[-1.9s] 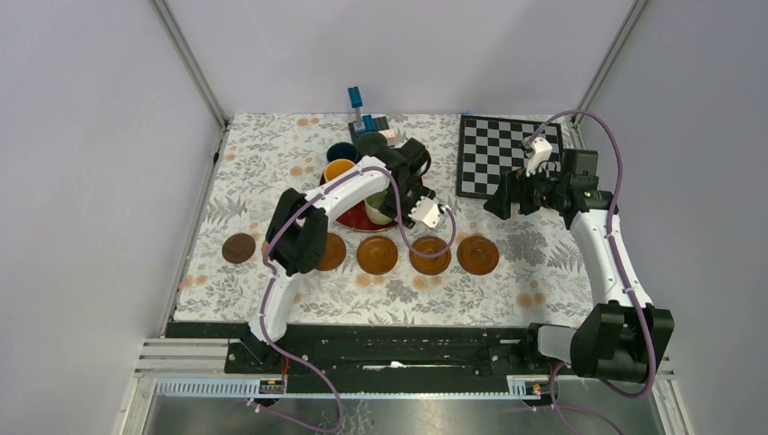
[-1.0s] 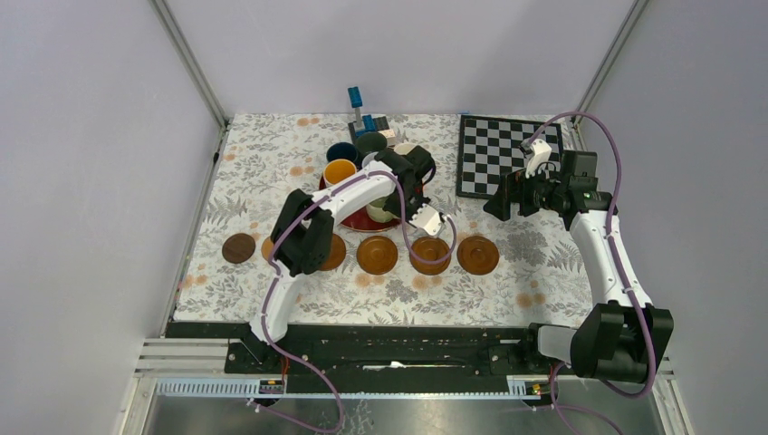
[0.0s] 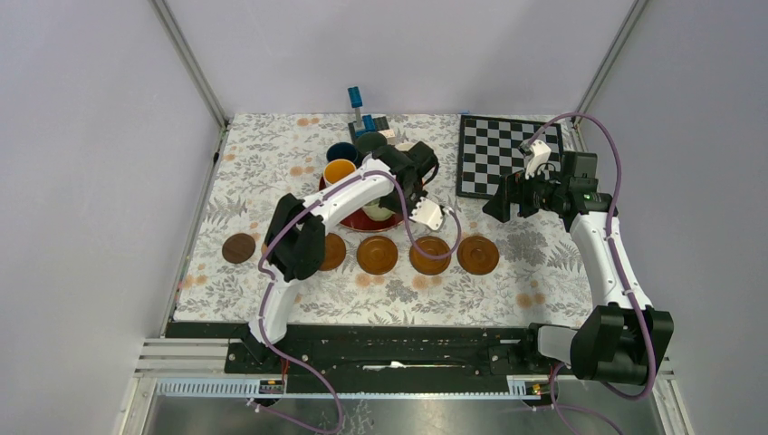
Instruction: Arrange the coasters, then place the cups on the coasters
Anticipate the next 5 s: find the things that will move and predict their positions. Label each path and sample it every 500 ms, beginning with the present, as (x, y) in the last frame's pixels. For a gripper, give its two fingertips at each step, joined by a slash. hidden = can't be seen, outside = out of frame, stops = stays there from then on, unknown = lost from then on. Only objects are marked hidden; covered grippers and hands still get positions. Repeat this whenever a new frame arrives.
light green mug: (378, 205) (365, 207) (309, 223) (248, 238) (237, 239) (220, 230) (223, 230) (222, 234) stops
robot's left gripper: (393, 205)/(391, 208) (379, 205)/(377, 209) (327, 219)/(326, 224) (263, 228)/(263, 233) (250, 233)/(249, 237) (244, 234)/(243, 239) (246, 234)/(245, 238) (243, 242)/(241, 246) stops

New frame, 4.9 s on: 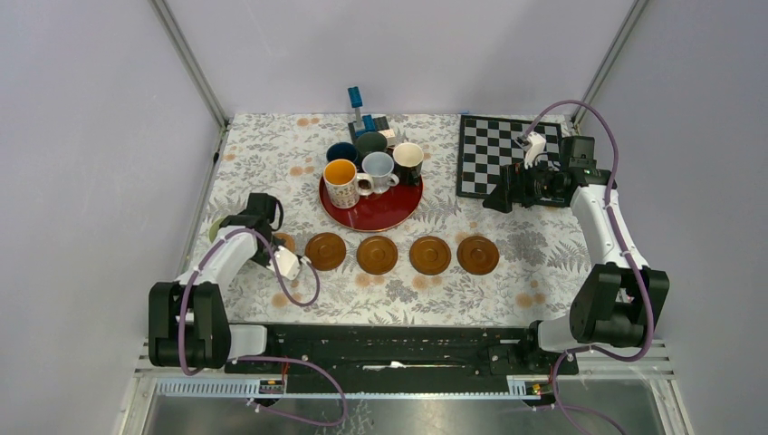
robot's left gripper: (248, 245)/(246, 248) (249, 244)/(246, 248) (249, 238)/(244, 246) (248, 242)/(245, 247) (246, 247)/(243, 251) (247, 245)/(239, 256) (247, 254)/(239, 264) (255, 245)/(244, 258) (303, 175)/(296, 196) (393, 159)/(385, 177) (402, 175)/(394, 188)

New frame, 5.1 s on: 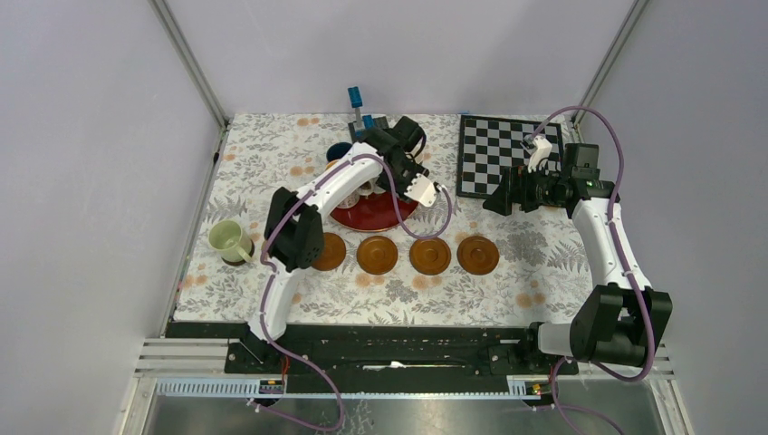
pale blue mug: hidden hidden hidden (379, 172) hidden hidden hidden hidden (275, 238) stops
robot's left gripper: (401, 175)/(393, 188) (395, 174)/(386, 186) (391, 181)/(388, 185) (397, 190)/(393, 193) (403, 201)/(399, 203) (399, 197)/(396, 200) (386, 205)/(382, 208) (320, 223)/(318, 227) (289, 238)/(287, 242) stops

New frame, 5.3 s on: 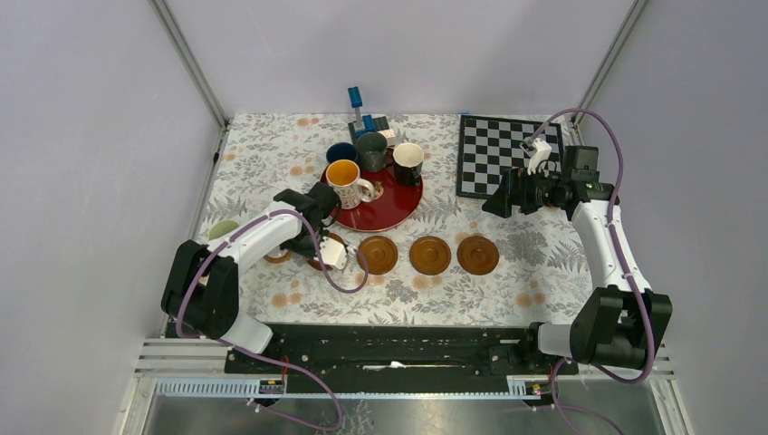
robot's left gripper: (289, 243)/(287, 247) (290, 243)/(288, 247) (289, 243)/(287, 248) (290, 241)/(284, 252) (310, 216)/(305, 230) (305, 225)/(304, 232) (301, 233)/(300, 240) (304, 236)/(302, 243) (299, 239)/(297, 246) (295, 240)/(293, 247) (292, 245)/(290, 252)

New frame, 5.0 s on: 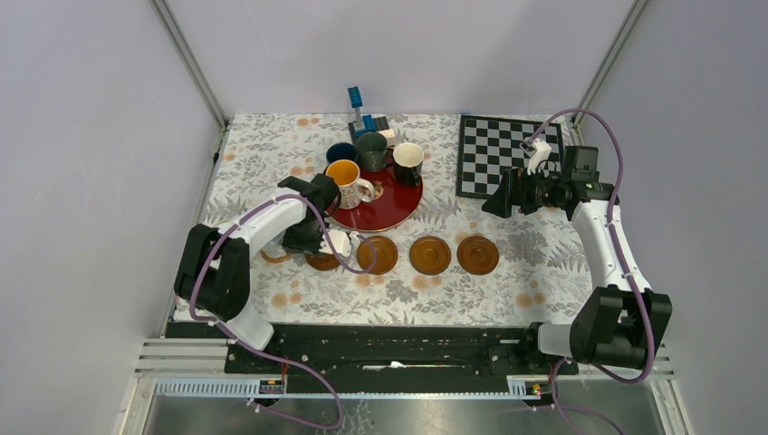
patterned mug with orange interior: (346, 184) (346, 184) (346, 184) (346, 184) (346, 184) (346, 185) (346, 188) (354, 194) (346, 206) (326, 235) (326, 233)
robot's left gripper: (292, 245)/(290, 252) (318, 205)/(318, 227) (312, 154)/(337, 168) (269, 153)/(297, 150) (260, 174)/(292, 173) (258, 173)/(291, 172) (260, 175)/(292, 174) (258, 174)/(289, 173) (255, 174)/(285, 170) stops
robot's right gripper: (483, 207)/(504, 200) (482, 207)/(503, 201) (443, 199)/(463, 187) (376, 191)/(394, 173) (355, 195)/(370, 177) (356, 201)/(364, 191) (358, 199)/(361, 194) (368, 205)/(372, 200) (357, 221)/(361, 216) (343, 244)/(348, 237) (340, 245)/(345, 239)

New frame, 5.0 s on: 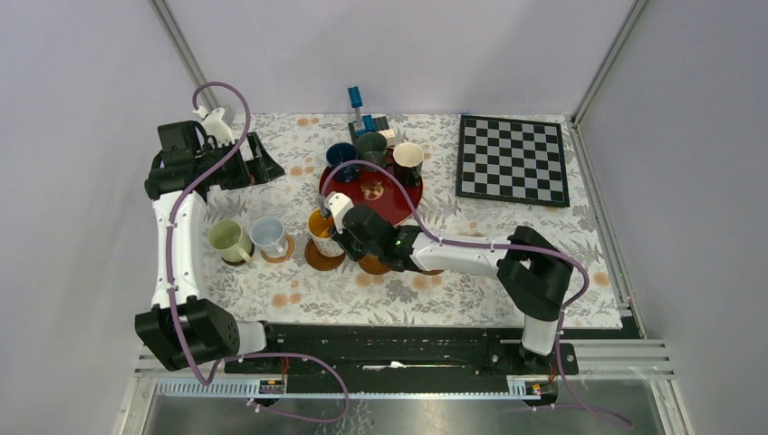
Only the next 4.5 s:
robot's right gripper: (340, 244)/(345, 238) (337, 250)/(342, 244) (334, 250)/(339, 244) (331, 255)/(337, 249) (332, 252)/(338, 247) (324, 255)/(340, 241) (317, 263)/(340, 240) (334, 211)/(360, 190) (383, 169)/(412, 157) (403, 178)/(425, 171)

